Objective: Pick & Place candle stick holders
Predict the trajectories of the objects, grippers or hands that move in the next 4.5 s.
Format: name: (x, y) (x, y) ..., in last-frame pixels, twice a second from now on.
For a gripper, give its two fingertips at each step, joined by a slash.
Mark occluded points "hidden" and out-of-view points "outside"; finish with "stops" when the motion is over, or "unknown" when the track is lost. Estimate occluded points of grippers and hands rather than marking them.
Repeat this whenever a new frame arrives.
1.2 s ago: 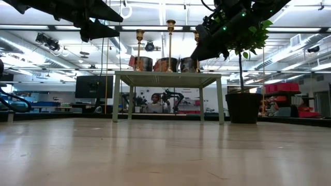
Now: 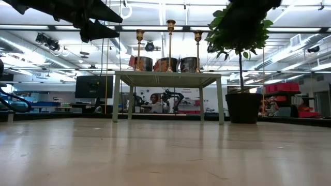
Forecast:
robot's left gripper: (120, 34)/(123, 21) (114, 41)/(116, 29) (100, 58)/(102, 51) (95, 56)/(92, 49) (90, 47)/(74, 37) (89, 53)/(74, 41) stops
robot's right gripper: (215, 29)/(218, 39) (230, 25)/(231, 38) (237, 47)/(238, 56) (259, 44)/(255, 53) (264, 44)/(260, 59) (268, 41)/(262, 57) stops

